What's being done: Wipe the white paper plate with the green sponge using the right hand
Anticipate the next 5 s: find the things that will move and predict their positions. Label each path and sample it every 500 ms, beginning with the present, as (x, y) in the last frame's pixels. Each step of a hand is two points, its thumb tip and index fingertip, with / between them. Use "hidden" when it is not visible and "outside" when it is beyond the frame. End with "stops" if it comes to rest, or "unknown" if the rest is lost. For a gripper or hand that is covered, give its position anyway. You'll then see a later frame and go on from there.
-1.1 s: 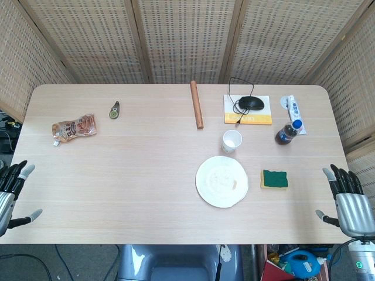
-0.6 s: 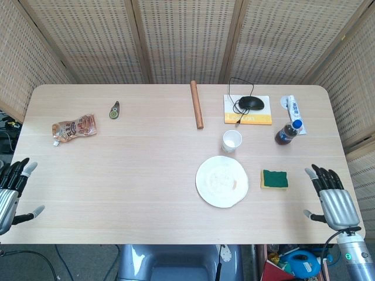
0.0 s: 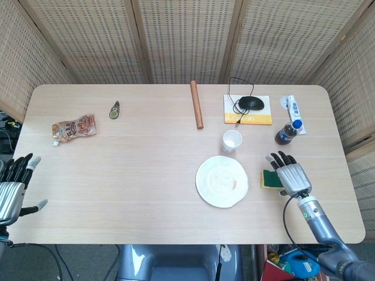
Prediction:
green and yellow sponge: (274, 179) (274, 179) (274, 179) (262, 178) (228, 182) (219, 181) (226, 184) (230, 186) (228, 187) (226, 183) (227, 181)
right robot hand: (278, 193)/(266, 157) (273, 191)/(262, 163) (272, 188)/(262, 167) (261, 188)/(252, 166) (226, 193)/(219, 170) (217, 192)/(210, 170) (223, 194)/(217, 173) (227, 197)/(221, 175) (227, 198)/(220, 175) (224, 194)/(218, 172) (224, 191)/(220, 170)

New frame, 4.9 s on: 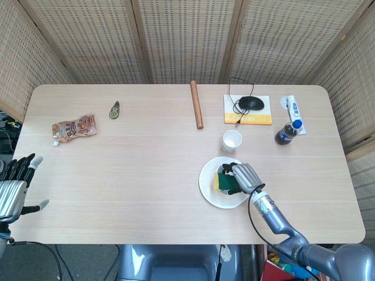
green and yellow sponge: (226, 181) (230, 180) (233, 184) (232, 183) (231, 180) (232, 181) (231, 183) (229, 186) (239, 178) (256, 170) (261, 172)
right robot hand: (223, 192)/(219, 170) (225, 189)/(224, 169) (229, 192)/(227, 173) (227, 191)/(225, 173) (226, 189)/(224, 171) (227, 189)/(225, 172) (225, 191)/(223, 174) (225, 194)/(222, 177) (235, 186)/(231, 168) (255, 181)/(248, 158) (260, 187)/(252, 154)

